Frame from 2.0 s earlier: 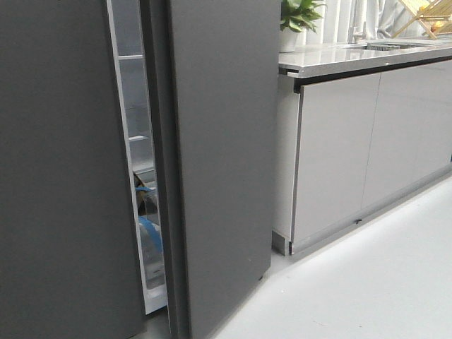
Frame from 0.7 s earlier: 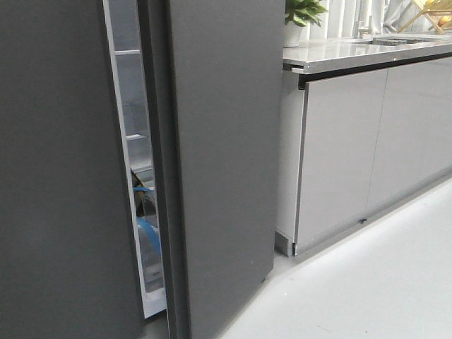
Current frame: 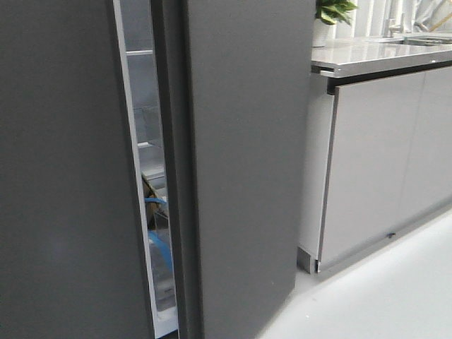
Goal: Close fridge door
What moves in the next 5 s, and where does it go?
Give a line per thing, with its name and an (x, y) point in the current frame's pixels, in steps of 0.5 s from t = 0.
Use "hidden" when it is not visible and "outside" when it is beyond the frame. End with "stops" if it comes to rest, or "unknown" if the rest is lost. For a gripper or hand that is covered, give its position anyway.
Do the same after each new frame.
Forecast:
dark gray fridge door: (235, 163) (227, 164) (215, 164) (205, 164) (199, 163) (194, 163) stops

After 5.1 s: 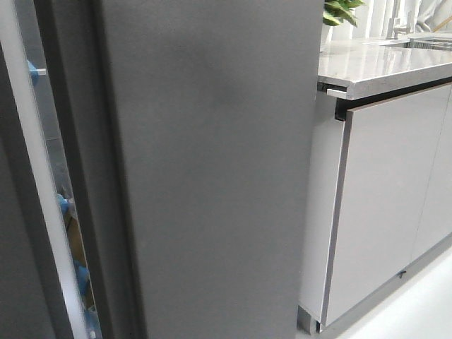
dark gray fridge door: (191, 162) (191, 162) (176, 161) (167, 160) stops

